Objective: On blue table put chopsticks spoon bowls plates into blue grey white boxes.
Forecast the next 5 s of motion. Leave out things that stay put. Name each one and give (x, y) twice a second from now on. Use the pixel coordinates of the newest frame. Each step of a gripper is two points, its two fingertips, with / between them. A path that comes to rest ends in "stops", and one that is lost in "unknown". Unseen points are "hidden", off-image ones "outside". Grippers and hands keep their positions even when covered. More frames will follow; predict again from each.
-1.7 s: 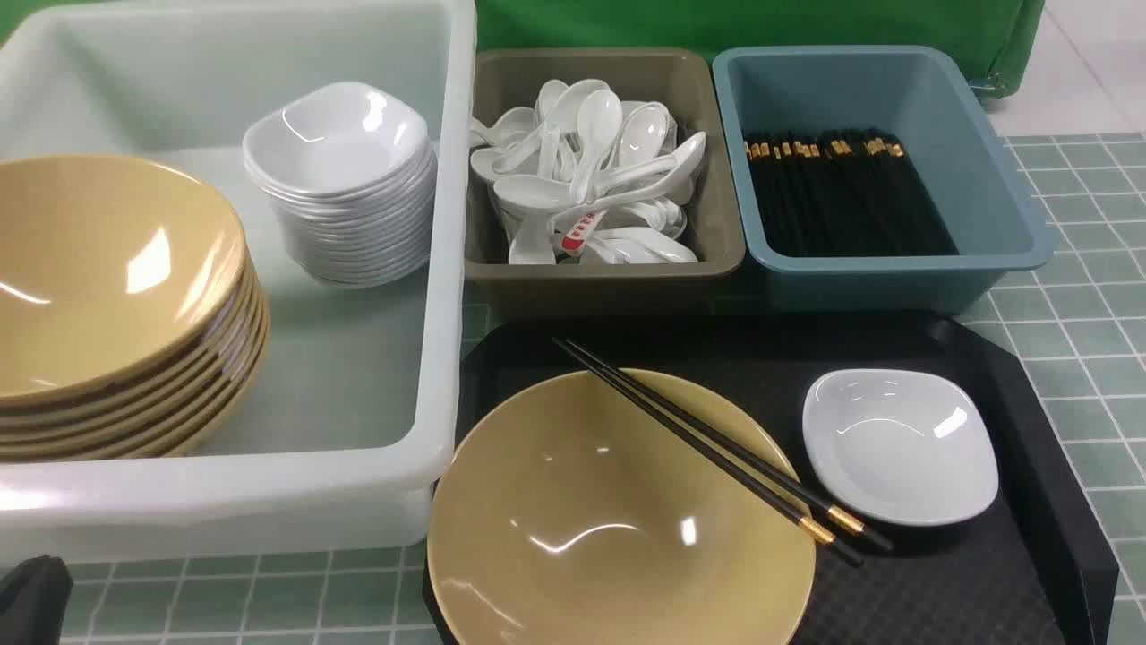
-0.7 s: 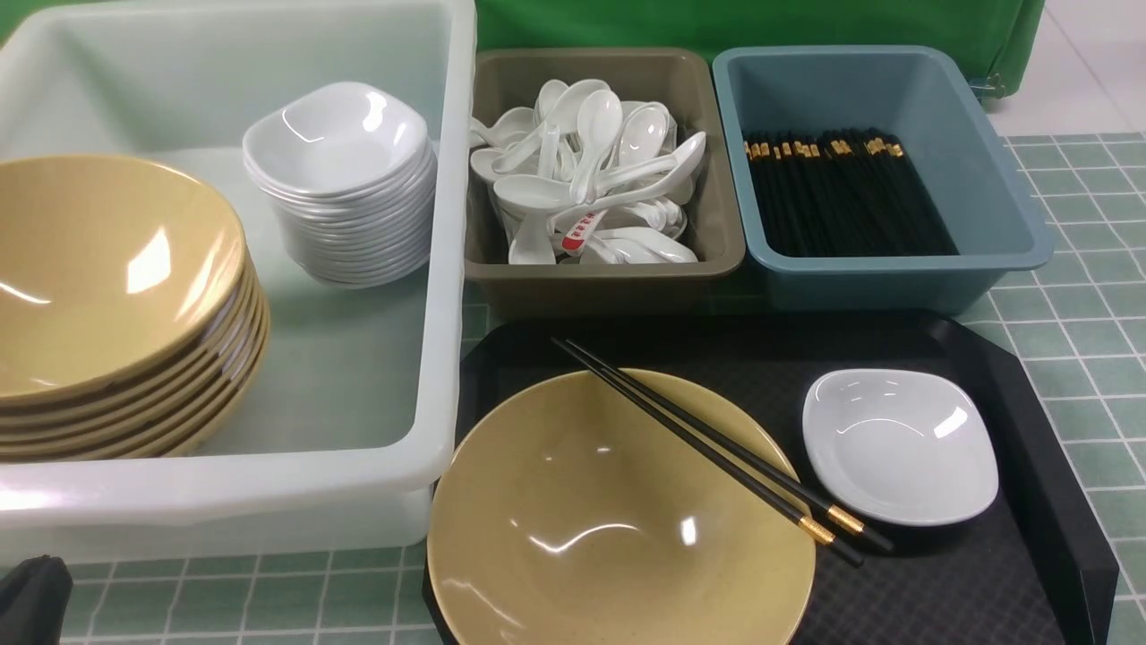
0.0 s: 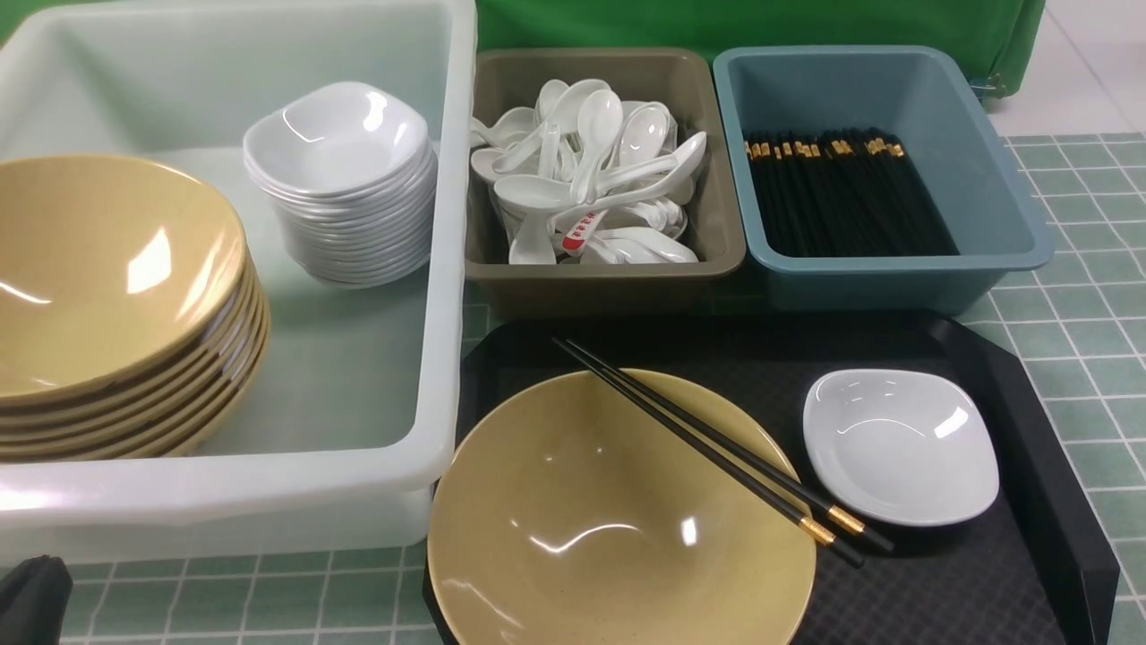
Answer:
pair of black chopsticks with gold bands: (722, 451) (722, 451) (722, 451) (722, 451) (722, 451) (722, 451) (722, 451) (773, 330) (825, 208) (869, 139) (882, 198)
robot's left gripper: (54, 577)/(54, 577) (61, 575)/(61, 575) (103, 519)/(103, 519) (6, 422)/(6, 422) (41, 340)/(41, 340) (420, 361)/(420, 361) (489, 398)/(489, 398) (494, 389)/(494, 389) (663, 87)/(663, 87) (709, 61)/(709, 61) (594, 86)/(594, 86)
robot's right gripper: outside outside outside outside outside (830, 439)/(846, 416) (675, 478)/(715, 416) (689, 449)/(700, 432) (819, 120)/(839, 111) (839, 71)/(859, 71) (837, 148)/(901, 124)

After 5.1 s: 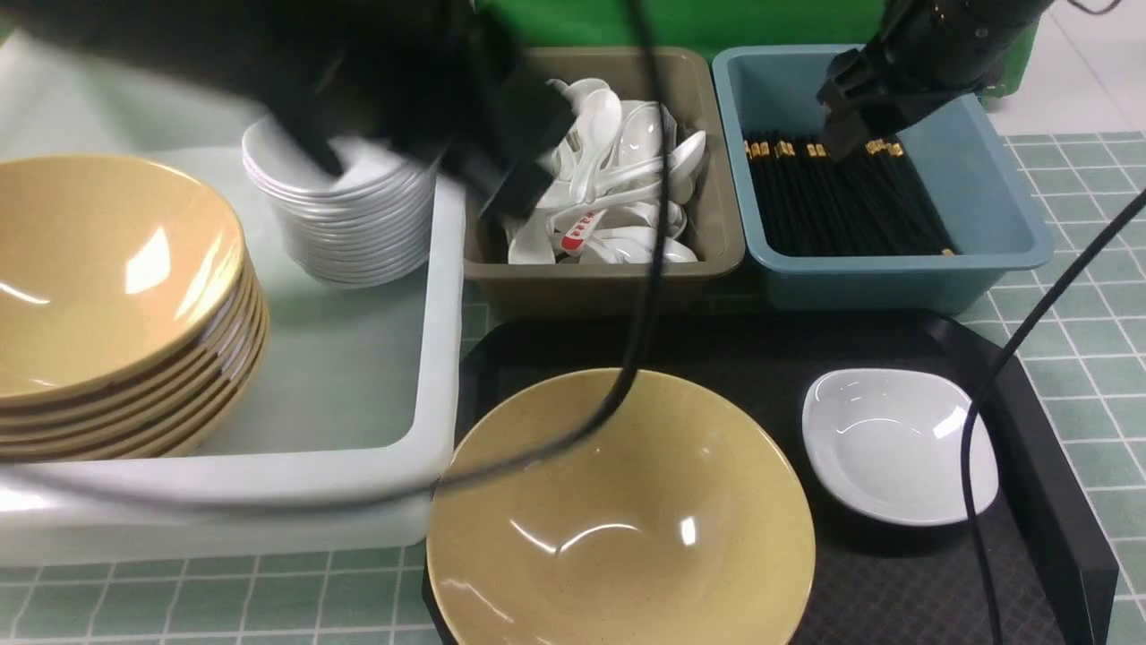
large tan bowl: (621, 525) (621, 525) (621, 525) (617, 516) (617, 523) (616, 526) (673, 502) (704, 437) (481, 343) (117, 244) (51, 248)
robot's left gripper: (551, 132)/(552, 132) (477, 388)/(478, 389) (536, 326)/(575, 362) (549, 318)/(589, 368) (560, 368)/(598, 415) (577, 371)/(609, 421) (642, 413)/(645, 416) (625, 279)/(627, 280) (368, 76)/(371, 76) outside outside
robot's right gripper: (831, 150)/(894, 121) (803, 354)/(861, 306) (911, 425)/(976, 368) (995, 468)/(1065, 404) (1008, 457)/(1080, 392) (1001, 447)/(1073, 382) (976, 460)/(1002, 429) (984, 331)/(988, 326) (881, 116)/(885, 110) (497, 165)/(500, 157) (577, 178)/(580, 170)

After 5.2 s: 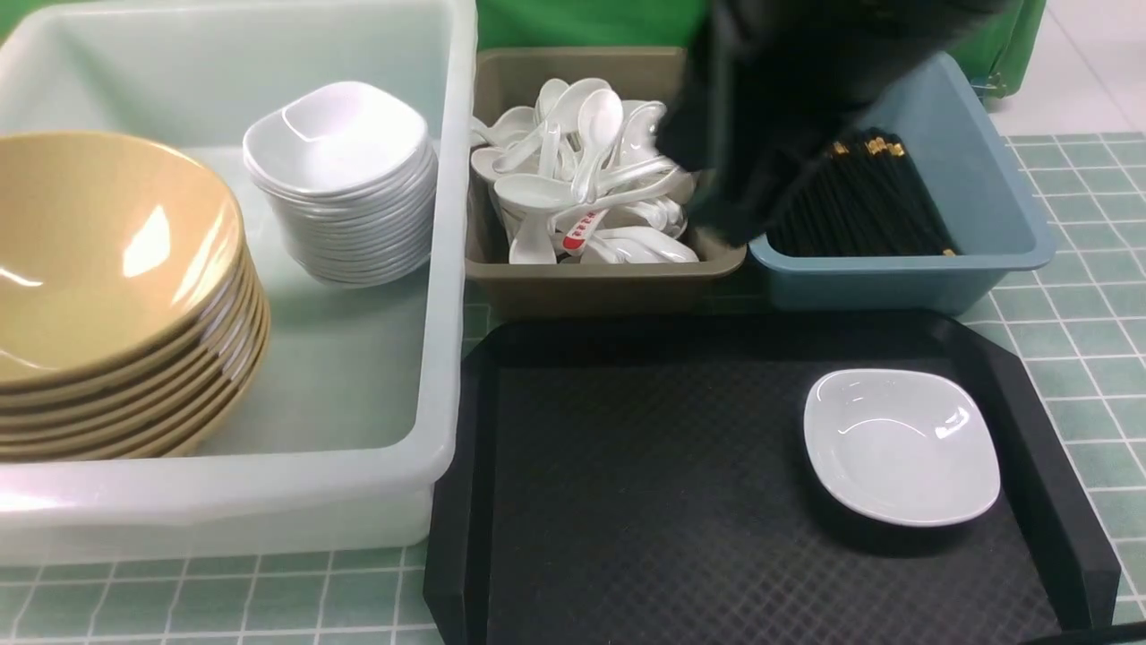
small white dish: (901, 446) (901, 446) (901, 446) (886, 444) (737, 353) (422, 134) (321, 92) (330, 120) (333, 134) stops
robot's left gripper: outside (457, 143)/(519, 165) (795, 366)/(846, 392) (835, 418)/(859, 430) (708, 164)/(711, 165) outside (295, 115)/(299, 114) (241, 59)/(300, 60) outside outside outside
robot's right gripper: (677, 150)/(681, 141) (1080, 282)/(1087, 276) outside outside (961, 268)/(968, 261) (660, 240)/(665, 232) (670, 245)/(675, 236) (695, 266)/(701, 255) (817, 272)/(824, 259) (1002, 330)/(1012, 315) (1006, 347)/(1017, 329)

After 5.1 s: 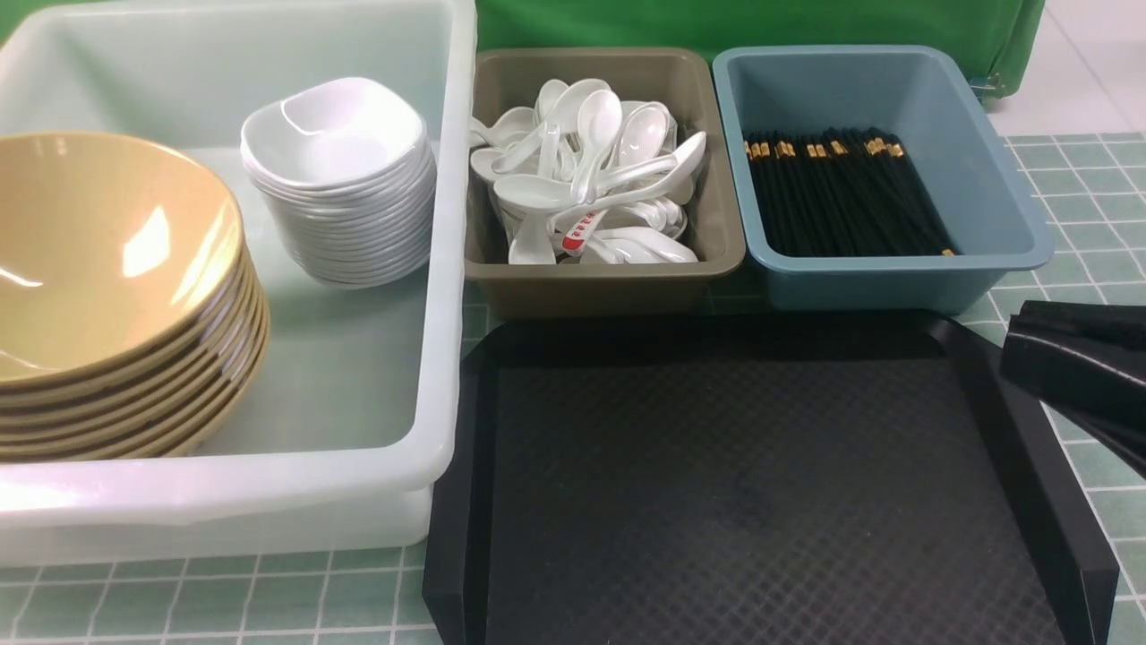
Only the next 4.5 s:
robot's left gripper: outside outside outside outside outside outside (50, 548)/(51, 548) (79, 576)/(79, 576) (70, 576)/(70, 576) (70, 576)/(70, 576)
robot's right gripper: (1006, 347)/(1017, 329) (1001, 353)/(1015, 331) outside outside stops

